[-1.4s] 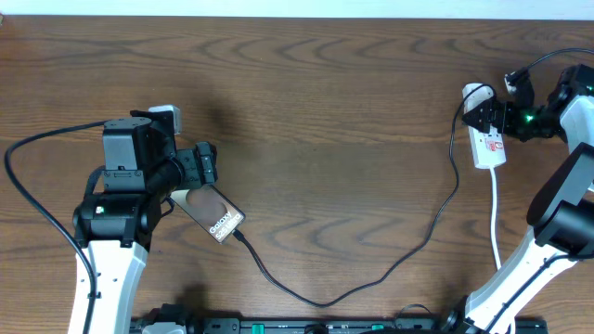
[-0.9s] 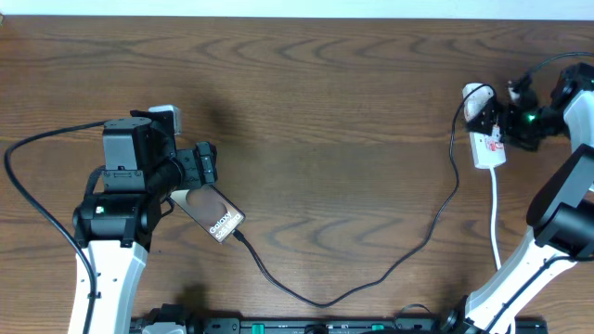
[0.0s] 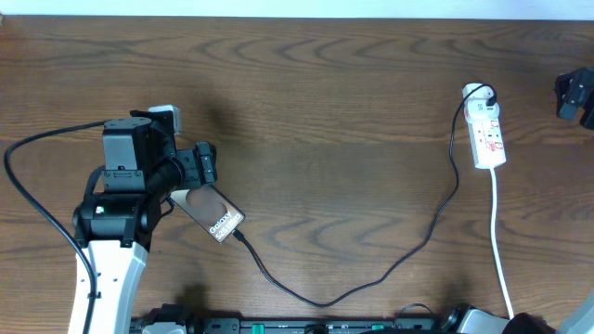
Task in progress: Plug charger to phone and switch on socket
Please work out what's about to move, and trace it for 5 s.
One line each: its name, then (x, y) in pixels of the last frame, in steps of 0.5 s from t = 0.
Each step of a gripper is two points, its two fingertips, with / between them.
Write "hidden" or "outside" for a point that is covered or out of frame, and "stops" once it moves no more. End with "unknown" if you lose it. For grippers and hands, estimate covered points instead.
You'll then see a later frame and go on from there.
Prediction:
robot's left gripper: (171, 153)/(214, 149) (171, 153)/(214, 149) (163, 164)/(212, 166) (133, 163)/(185, 162) (154, 186)/(200, 187) (158, 190)/(203, 190) stops

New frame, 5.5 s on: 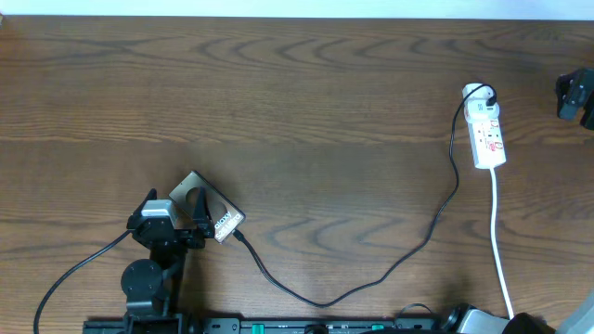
robot's right gripper: (564, 80)/outside (566, 84)/outside (525, 66)/(584, 73) (457, 107)/(512, 101) (436, 170)/(488, 162) (433, 185)/(486, 177) (430, 193)/(481, 186) stops

